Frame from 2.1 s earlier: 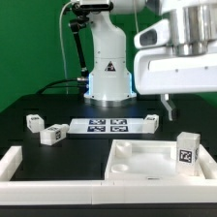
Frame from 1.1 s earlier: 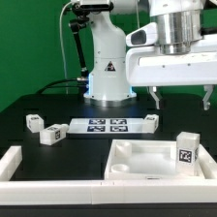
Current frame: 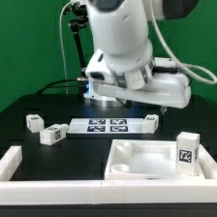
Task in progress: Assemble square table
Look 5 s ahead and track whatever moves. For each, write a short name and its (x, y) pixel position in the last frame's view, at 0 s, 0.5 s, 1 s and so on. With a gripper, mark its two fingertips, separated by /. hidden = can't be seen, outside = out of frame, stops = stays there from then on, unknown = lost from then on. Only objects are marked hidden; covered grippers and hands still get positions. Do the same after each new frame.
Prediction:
white table leg: (151, 124) (151, 124) (151, 124) (151, 124) (151, 124) (149, 124) (147, 120) (148, 113) (149, 105) (145, 91) (140, 79)
gripper: (131, 107)/(160, 111) (140, 113)/(167, 118) (138, 119)/(165, 122) (138, 119)/(163, 122) (140, 121)/(163, 124) (142, 123)/(157, 124) (144, 123)/(155, 124) (147, 118)/(159, 119) (144, 100)/(156, 99) (138, 88)/(152, 87) (133, 78)/(148, 76)

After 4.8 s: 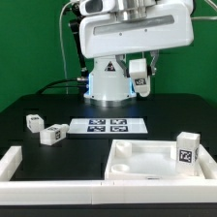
white table leg: (140, 77) (140, 81) (132, 95) (126, 116) (122, 133) (121, 142) (121, 149) (123, 150) stops
white square tabletop: (153, 163) (153, 163) (153, 163) (153, 163) (153, 163) (153, 163) (152, 161) (148, 159) stops
white table leg: (188, 155) (188, 155) (188, 155) (188, 155) (188, 155) (188, 155) (187, 152) (185, 148) stops
gripper: (133, 76)/(148, 74) (131, 79)/(147, 78) (122, 89)/(140, 89) (119, 105)/(136, 105) (112, 130)/(130, 130) (112, 137)/(129, 137) (112, 144)/(129, 145) (114, 148)/(131, 148) (104, 149)/(142, 150) (105, 146)/(143, 147) (105, 144)/(144, 144)

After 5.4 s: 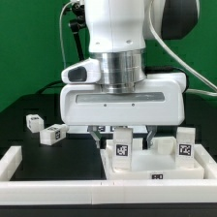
white table leg: (123, 150) (123, 150) (123, 150) (125, 151) (127, 151) (127, 151) (127, 151) (125, 152) (122, 154) (123, 155) (124, 155)
white square tabletop: (148, 159) (149, 159) (149, 159) (147, 159) (146, 158) (146, 158) (146, 158) (148, 159) (152, 163) (156, 164) (156, 164)
white table leg: (185, 148) (186, 148) (186, 148) (186, 146) (186, 145) (186, 145) (186, 145) (188, 146) (190, 152) (191, 155) (192, 155)
gripper: (106, 148)/(143, 149) (118, 148)/(133, 150) (120, 146)/(128, 152) (128, 149)/(129, 156) (125, 147)/(140, 158) (115, 148)/(146, 155) (109, 138)/(147, 139) (122, 138)/(137, 140) (123, 141)/(130, 145) (128, 141)/(129, 148) (118, 143)/(142, 149)

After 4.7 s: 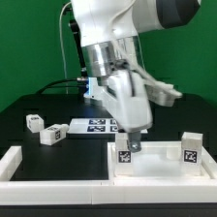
white table leg: (124, 155) (124, 155) (124, 155) (123, 155) (122, 156) (125, 156) (125, 156) (127, 156) (128, 157) stops
white square tabletop: (156, 164) (156, 164) (156, 164) (156, 164) (156, 164) (156, 164) (156, 164) (158, 164) (160, 164) (161, 164) (162, 162)
white table leg: (192, 155) (192, 155) (192, 155) (192, 155) (191, 155) (192, 155) (192, 155) (194, 155) (196, 155) (197, 155) (198, 155)
gripper: (125, 140)/(137, 149) (116, 144)/(144, 148) (104, 148)/(142, 147) (115, 147)/(130, 148) (120, 146)/(122, 152) (123, 146)/(131, 153) (115, 147)/(147, 152) (105, 154)/(145, 150) (116, 152)/(133, 152) (123, 150)/(133, 155) (127, 149)/(131, 155)

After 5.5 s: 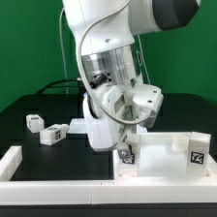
white table leg: (129, 157) (129, 156) (129, 156) (129, 156) (120, 151) (115, 149) (119, 151) stops
white square tabletop: (162, 160) (161, 164) (161, 164) (161, 164) (153, 162) (149, 160) (152, 161) stops
white table leg: (198, 155) (197, 155) (197, 155) (197, 155) (186, 154) (180, 153) (185, 151) stops
gripper: (131, 148)/(128, 155) (133, 145)/(126, 161) (124, 124)/(120, 138) (124, 126)/(120, 141) (88, 121)/(94, 131) (91, 120)/(95, 131) (138, 114)/(138, 128) (137, 115)/(138, 129) (141, 126)/(138, 137) (143, 132)/(141, 143) (145, 138)/(144, 151)

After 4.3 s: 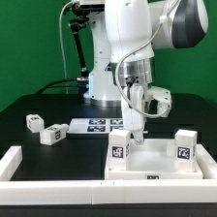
white table leg: (119, 151) (119, 151) (116, 150) (113, 148) (113, 148) (118, 150) (132, 153) (141, 145) (156, 141) (162, 134) (157, 128)
white square tabletop: (152, 161) (152, 161) (150, 160) (148, 159) (148, 159) (147, 159) (141, 158) (120, 154) (126, 153) (124, 150) (117, 148)
white table leg: (185, 151) (185, 151) (182, 151) (178, 151) (178, 151) (181, 149) (182, 142) (157, 127) (149, 123) (133, 120) (115, 117)
gripper: (144, 131)/(141, 142) (145, 137)/(144, 150) (144, 140)/(144, 149) (144, 144)/(144, 145) (144, 144)/(144, 145) (135, 144)/(135, 145) (121, 145)/(122, 146) (85, 149)/(88, 149) (87, 150)/(90, 150) (87, 154)/(90, 154) (90, 155)/(92, 154)

